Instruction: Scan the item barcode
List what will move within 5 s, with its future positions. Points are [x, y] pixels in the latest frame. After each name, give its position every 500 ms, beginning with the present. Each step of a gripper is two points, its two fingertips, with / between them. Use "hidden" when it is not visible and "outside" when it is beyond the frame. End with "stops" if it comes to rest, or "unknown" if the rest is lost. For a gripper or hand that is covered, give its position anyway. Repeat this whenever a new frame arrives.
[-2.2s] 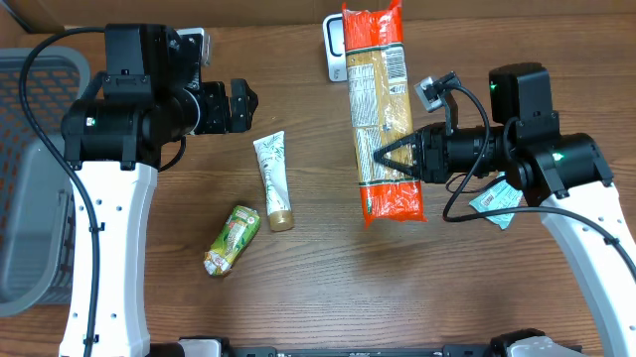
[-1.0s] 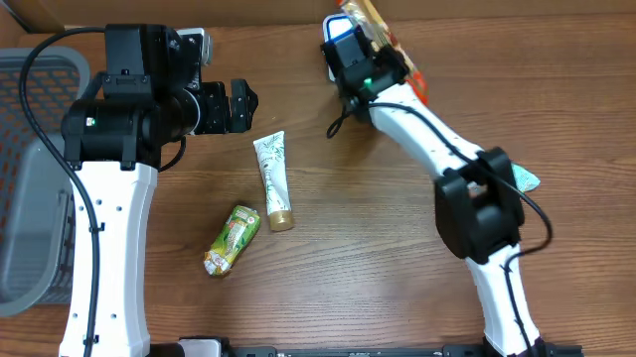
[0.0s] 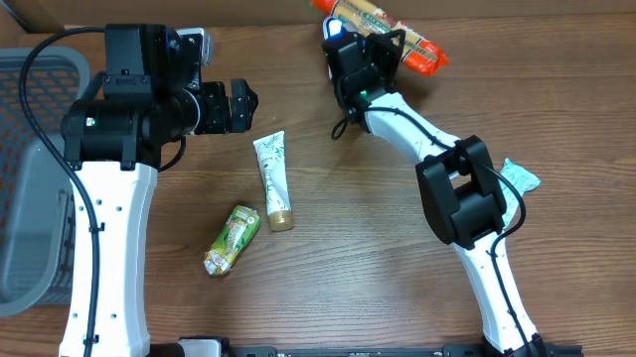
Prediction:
spaghetti pack with orange ends: [381, 30] [386, 31] [424, 61] [470, 99] [505, 152] [516, 170] stops
white tube with gold cap: [274, 181] [274, 181] [274, 181] [274, 181] [274, 181] [274, 181] [274, 181] [274, 181] [283, 181] [290, 181] [285, 184]
teal packet: [505, 193] [505, 193] [505, 193] [505, 193] [509, 199] [530, 219] [535, 223] stops
right gripper: [378, 33]/[388, 31] [380, 33]/[390, 32] [416, 63]/[428, 66] [459, 102]/[474, 110] [488, 142]/[506, 161] [449, 136]/[469, 149] [322, 156]/[330, 173] [283, 169]/[280, 193] [294, 177]/[294, 203] [300, 175]/[311, 196] [281, 183]/[300, 195]

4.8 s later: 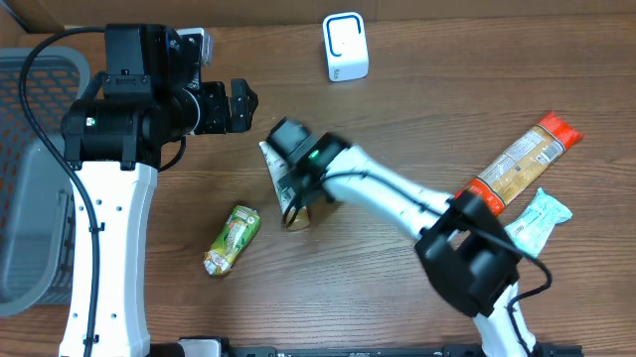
white tube with gold cap: [285, 183] [284, 185] [284, 187] [294, 185] [361, 166] [385, 170] [385, 171] [387, 171] [394, 174] [399, 179] [346, 186]
right gripper: [283, 180]/[301, 194] [279, 186]/[299, 195] [274, 192]/[296, 196] [282, 193]/[306, 193] [350, 169]/[368, 173] [374, 168]/[391, 172] [351, 152]/[380, 163] [343, 137]/[375, 155] [362, 132]/[385, 157] [376, 136]/[393, 162] [334, 161]/[345, 174]

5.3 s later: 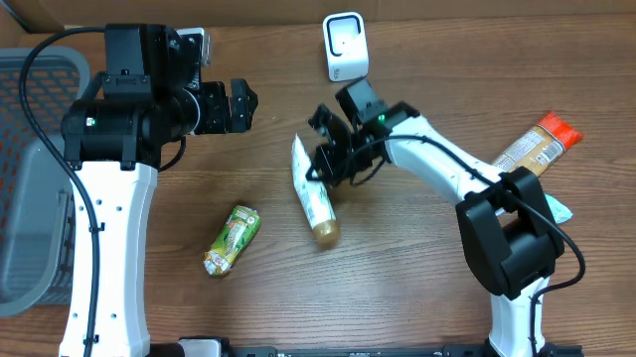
white tube with gold cap: [314, 190] [325, 204] [331, 202] [335, 200] [351, 184] [352, 166] [352, 166] [355, 170] [358, 173] [359, 174] [351, 176]
right gripper: [309, 176]/[317, 181] [328, 189]/[335, 184] [320, 209]/[339, 201] [308, 233]/[340, 230] [363, 201]/[386, 198] [384, 150]/[394, 140] [356, 157]/[380, 167] [356, 167]/[374, 168] [356, 177]/[367, 168] [350, 175]/[360, 167] [350, 179]/[358, 174]

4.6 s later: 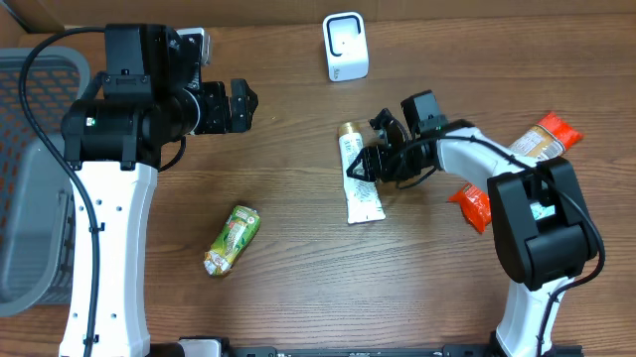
white tube with gold cap: [359, 174] [349, 177] [359, 149] [368, 120] [365, 39] [369, 21] [368, 30] [371, 39] [381, 64] [457, 115] [469, 161]
right gripper: [349, 174]/[359, 167] [351, 180]/[358, 176] [359, 154]/[364, 157] [367, 131]/[373, 134] [358, 54]/[368, 56] [361, 26]/[372, 27] [362, 34]/[373, 33] [364, 43]/[376, 42] [372, 67]/[385, 68] [457, 113]/[466, 109] [440, 144]/[453, 147]

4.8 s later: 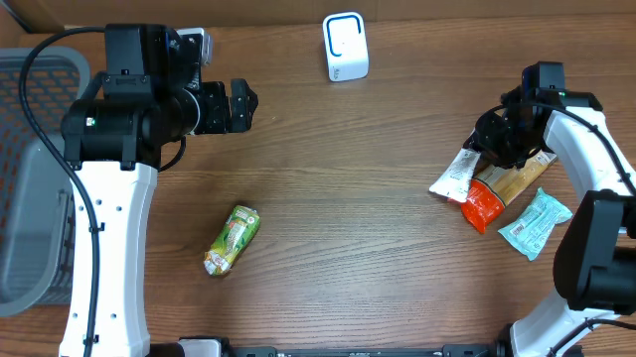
green snack pouch: [232, 240] [232, 240] [232, 240] [232, 240] [232, 240] [270, 226] [296, 213] [306, 207] [317, 193] [331, 169] [350, 150]
left gripper: [240, 81]/[241, 115] [240, 81]/[241, 115] [192, 81]/[199, 113] [168, 82]/[178, 114] stops
right gripper: [468, 147]/[480, 155] [398, 140]/[413, 136] [273, 192]/[288, 199] [231, 220]/[239, 242] [228, 227]/[237, 247] [269, 212]/[280, 232] [294, 199]/[300, 223] [302, 196]/[303, 221] [313, 190]/[313, 210] [329, 177]/[334, 183] [347, 164]/[353, 165]

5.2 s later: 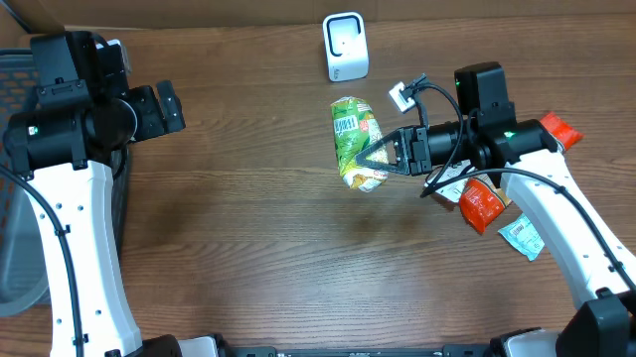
green snack pouch: [359, 144] [371, 125] [389, 70] [389, 29] [376, 29] [363, 28] [355, 34] [355, 48] [354, 63] [386, 106] [418, 143]
right gripper: [355, 159]/[361, 161] [365, 140]/[371, 142] [381, 86]/[388, 88] [379, 44]/[390, 47] [369, 37]/[380, 39] [358, 30]/[370, 31] [352, 32]/[365, 32] [354, 49]/[365, 47] [355, 65]/[365, 61] [384, 105]/[395, 108] [412, 139]/[425, 149]

